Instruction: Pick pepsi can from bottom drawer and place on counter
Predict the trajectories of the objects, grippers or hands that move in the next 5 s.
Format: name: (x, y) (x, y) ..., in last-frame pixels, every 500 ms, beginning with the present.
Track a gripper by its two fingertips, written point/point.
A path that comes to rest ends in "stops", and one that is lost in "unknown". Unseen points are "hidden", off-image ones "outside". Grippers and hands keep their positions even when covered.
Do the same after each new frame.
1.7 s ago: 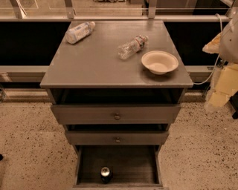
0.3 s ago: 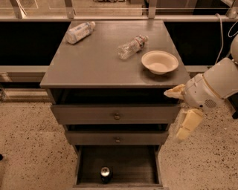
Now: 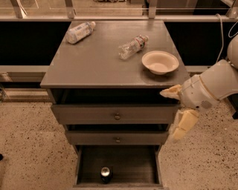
robot gripper: (160, 93)/(174, 140) (142, 109)/(147, 158) (134, 115)/(136, 164) (132, 117)/(133, 165) (129, 123)/(128, 168) (126, 129)/(124, 172) (119, 135)/(117, 176) (114, 141)/(111, 181) (115, 144)/(111, 183) (115, 147)/(112, 186) (113, 149)/(111, 187)

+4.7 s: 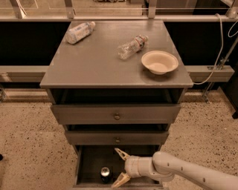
robot gripper: (115, 148)/(112, 187) (113, 149)/(110, 187) (110, 149)/(108, 186) (109, 149)/(107, 186) (107, 149)/(105, 185) (108, 150)/(105, 185) (108, 153)/(105, 184) (108, 155)/(105, 183) (107, 157)/(104, 181) (105, 159)/(103, 178) (104, 161)/(102, 176)

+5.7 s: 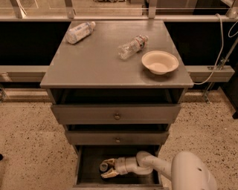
blue pepsi can: (105, 171) (108, 166) (111, 160) (108, 159) (108, 159) (105, 155) (102, 150) (104, 135) (107, 110) (110, 106) (103, 99)
robot gripper: (103, 161)/(102, 176) (105, 156)/(104, 172) (108, 151)/(107, 167) (104, 150)/(104, 169) (104, 150)/(104, 169) (100, 146)/(102, 166) (96, 140)/(100, 161) (96, 124)/(102, 147) (99, 101)/(106, 123) (101, 94)/(108, 117) (95, 85)/(101, 108)

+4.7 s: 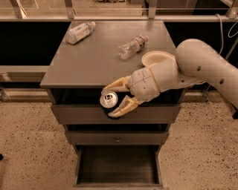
blue pepsi can: (111, 105) (100, 95) (89, 86) (85, 75) (89, 65) (89, 62) stops
robot gripper: (102, 92)/(109, 115) (91, 82)/(96, 104) (80, 71)/(84, 93) (77, 59)/(78, 80) (83, 49)/(81, 69) (83, 45)/(80, 64) (86, 46)/(81, 62) (89, 47)/(82, 61) (89, 47)/(81, 61) (94, 36)/(88, 65) (100, 25)/(94, 68)

